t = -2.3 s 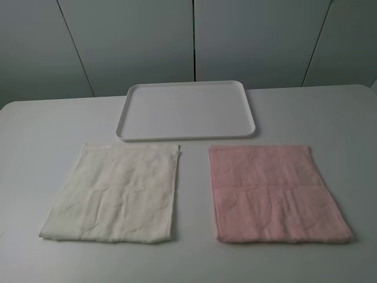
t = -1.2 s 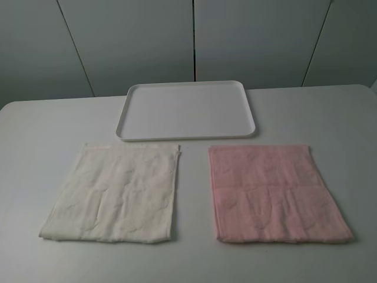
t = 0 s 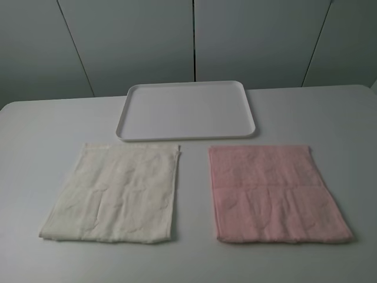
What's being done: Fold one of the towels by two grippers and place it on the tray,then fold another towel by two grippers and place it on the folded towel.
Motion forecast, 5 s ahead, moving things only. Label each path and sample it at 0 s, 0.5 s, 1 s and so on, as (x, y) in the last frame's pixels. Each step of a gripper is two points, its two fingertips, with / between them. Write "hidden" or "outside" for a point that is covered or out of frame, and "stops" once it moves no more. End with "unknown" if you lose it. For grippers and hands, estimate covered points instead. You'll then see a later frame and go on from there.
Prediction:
left gripper: outside (22, 63)/(16, 65) (77, 78)/(72, 77) (161, 131)/(157, 123) (209, 198)/(208, 182) (221, 238)/(221, 216) (220, 258)/(222, 233) (218, 258)/(221, 233) (217, 257)/(220, 232) stops
right gripper: outside outside (362, 19)/(366, 27) (369, 41)/(373, 49) (372, 66)/(376, 74) outside outside (365, 164)/(365, 206) outside (375, 237)/(372, 269) (364, 238)/(362, 273)

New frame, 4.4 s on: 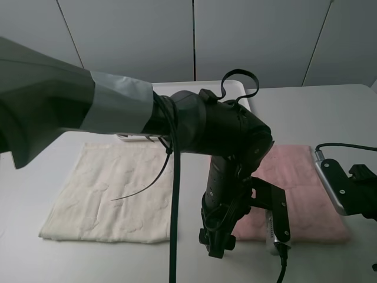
pink towel: (273, 195) (273, 195) (273, 195) (273, 197) (274, 199) (275, 199) (276, 200) (275, 200) (275, 199) (276, 191) (275, 176)
left gripper: (216, 256)/(220, 232) (216, 256)/(220, 231) (216, 256)/(220, 231) (216, 256)/(220, 231) (220, 259)/(223, 233) (225, 263)/(228, 236) (227, 261)/(229, 235) (227, 261)/(230, 240) (225, 257)/(228, 243) (226, 236)/(227, 230) (234, 196)/(231, 191)
right gripper: (376, 237)/(373, 268) (366, 238)/(364, 272) (355, 237)/(354, 270) (342, 234)/(344, 253) (335, 236)/(340, 241) (335, 236)/(340, 241) (335, 236)/(340, 241) (335, 236)/(340, 240) (336, 233)/(339, 239) (335, 221)/(337, 233) (326, 194)/(330, 216)

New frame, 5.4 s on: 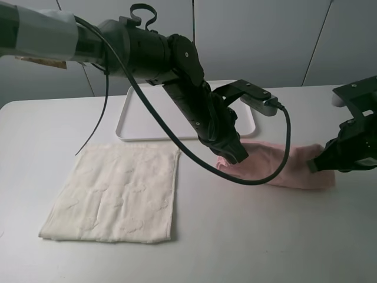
left gripper: (242, 160)/(235, 162) (242, 148)/(230, 151) (243, 140)/(234, 146) (232, 148)/(202, 140) (226, 148)/(195, 143) (218, 150)/(187, 145) (219, 155)/(189, 146) (220, 159)/(192, 147) (219, 165)/(191, 152) stops
right gripper: (308, 163)/(312, 170) (297, 150)/(314, 158) (296, 144)/(310, 155) (315, 147)/(367, 148) (302, 152)/(350, 155) (300, 165)/(346, 167) (300, 163)/(346, 164) (300, 162)/(345, 162) (300, 162)/(345, 162) (305, 166)/(351, 165) (308, 170)/(354, 169)

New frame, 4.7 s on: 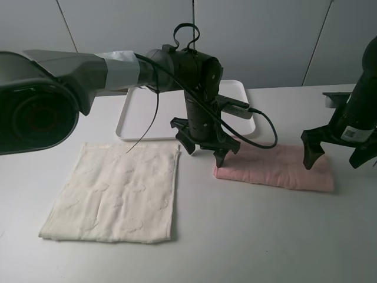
pink towel: (274, 166) (274, 166) (274, 166) (275, 167) (276, 167) (276, 167) (273, 166) (259, 160) (249, 156) (245, 158) (243, 158)
left gripper: (219, 166)/(191, 153) (219, 167)/(191, 153) (219, 167)/(191, 153) (220, 168)/(192, 154) (220, 168)/(192, 154) (219, 168)/(192, 154) (219, 168)/(191, 154) (218, 168)/(191, 154) (216, 168)/(188, 156) (212, 166)/(185, 154) (203, 149)/(177, 142)
right gripper: (307, 169)/(354, 167) (308, 171)/(353, 171) (308, 172)/(352, 174) (311, 174)/(341, 175) (313, 176)/(329, 173) (312, 176)/(324, 173) (302, 166)/(313, 163) (276, 147)/(284, 147) (257, 140)/(267, 144) (250, 143)/(260, 148) (247, 144)/(257, 150)

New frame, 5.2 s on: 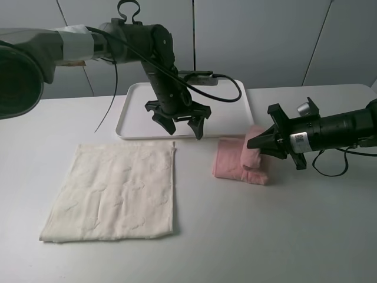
pink towel: (242, 158) (236, 160) (237, 160) (237, 159) (237, 159) (237, 159) (234, 140) (213, 61) (189, 60) (188, 78) (187, 95)
left gripper: (199, 139)/(172, 134) (203, 137)/(177, 133) (191, 115)/(166, 112) (178, 102)/(154, 100) (178, 103)/(154, 100) (176, 103)/(152, 100) (168, 98)/(144, 95) (132, 73)/(107, 75) (125, 72)/(100, 75) (126, 74)/(101, 76) (126, 75)/(102, 77)
right gripper: (247, 144)/(257, 150) (218, 146)/(233, 160) (228, 120)/(246, 139) (251, 126)/(275, 144) (247, 149)/(269, 166) (246, 158)/(260, 163) (244, 137)/(255, 140) (223, 54)/(234, 58) (199, 52)/(209, 57) (197, 71)/(207, 76) (194, 90)/(204, 96)

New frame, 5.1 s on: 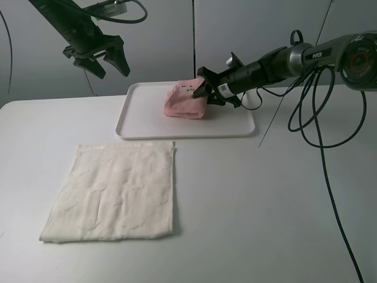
pink towel: (187, 100) (191, 105) stops
left gripper: (127, 75)/(103, 78) (117, 80)/(96, 82) (91, 94)/(78, 92) (66, 133)/(59, 128) (34, 207)/(42, 201) (3, 242)/(37, 240) (2, 245)/(37, 241) (7, 245)/(44, 241) (1, 260)/(32, 260) (0, 271)/(31, 266) (0, 274)/(29, 267)
right gripper: (193, 95)/(203, 100) (192, 92)/(216, 103) (209, 101)/(237, 99) (211, 127)/(235, 116) (187, 178)/(196, 166) (174, 205)/(180, 192) (180, 208)/(183, 195) (179, 209)/(182, 196) (175, 210)/(179, 197) (172, 209)/(176, 196) (172, 212)/(177, 199)

